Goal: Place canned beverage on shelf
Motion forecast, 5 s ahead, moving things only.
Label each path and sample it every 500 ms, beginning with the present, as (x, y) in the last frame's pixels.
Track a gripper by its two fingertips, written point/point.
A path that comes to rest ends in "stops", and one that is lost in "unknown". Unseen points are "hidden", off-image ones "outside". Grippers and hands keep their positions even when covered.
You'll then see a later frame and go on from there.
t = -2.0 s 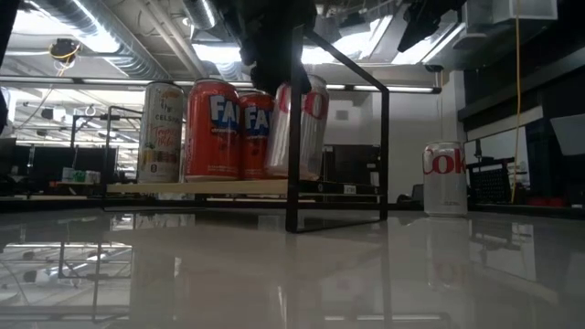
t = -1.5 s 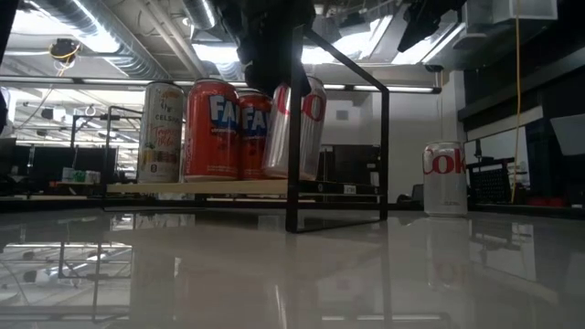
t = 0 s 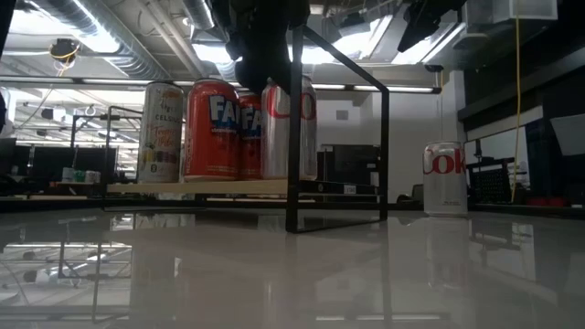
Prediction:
silver Diet Coke can: (445, 179) (445, 179) (445, 179) (445, 179) (445, 179) (445, 179) (445, 179) (445, 179) (445, 179) (434, 173) (391, 128)
robot's left gripper: (287, 112)/(295, 95) (285, 111)/(296, 91) (277, 66)/(285, 35) (243, 3)/outside (201, 7)/outside (169, 29)/outside (146, 25)/outside (143, 45)/(127, 19) (143, 43)/(127, 17) (148, 47)/(134, 24) (154, 66)/(141, 45)
robot's right gripper: (415, 29)/(400, 51) (417, 30)/(401, 52) (422, 52)/(412, 69) (430, 59)/(421, 78) (431, 55)/(421, 77) (430, 67)/(423, 82) (444, 122)/(437, 128) (438, 139)/(433, 140) (438, 154)/(436, 159) (433, 153)/(431, 159) (394, 103)/(390, 112)

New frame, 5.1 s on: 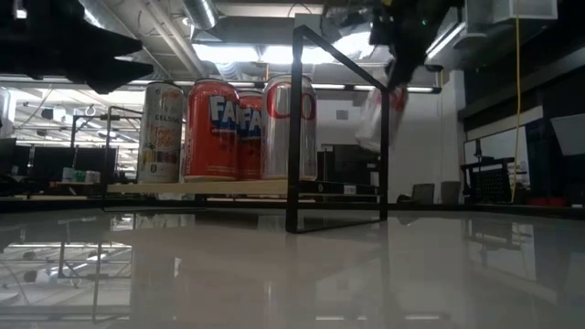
silver Diet Coke can: (381, 117) (348, 97) (340, 107) (338, 117) (336, 134) stops
robot's left gripper: (155, 69)/(143, 48) (156, 71)/(145, 49) (156, 72)/(145, 50) (156, 74)/(145, 53) (156, 79)/(145, 60) (156, 79)/(145, 60) (156, 79)/(145, 60) (156, 79)/(145, 60) (156, 79)/(145, 60) (156, 75)/(138, 55) (154, 92)/(138, 70)
robot's right gripper: (386, 90)/(382, 100) (354, 67)/(341, 80) (349, 72)/(331, 84) (347, 90)/(327, 103) (345, 105)/(323, 116) (344, 107)/(319, 114) (344, 107)/(316, 115) (345, 107)/(315, 115) (335, 71)/(309, 82) (346, 10)/(321, 29) outside

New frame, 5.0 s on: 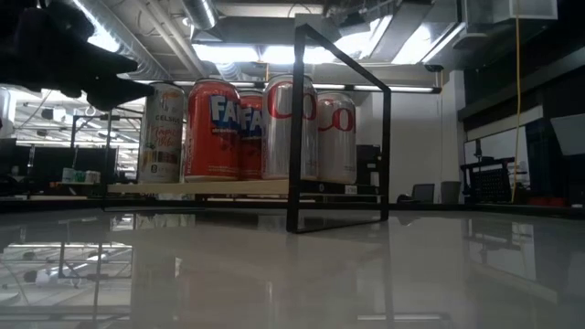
robot's left gripper: (154, 92)/(138, 70) (154, 94)/(136, 72) (157, 87)/(136, 64) (156, 85)/(132, 60) (152, 81)/(137, 65) (151, 80)/(139, 68) (154, 83)/(143, 71) stops
robot's right gripper: outside outside outside/(438, 19) (463, 15)/(446, 39) (449, 57)/(444, 63) (447, 77)/(446, 80) (448, 85)/(447, 87) (456, 86)/(455, 88) (447, 104)/(447, 105) stops

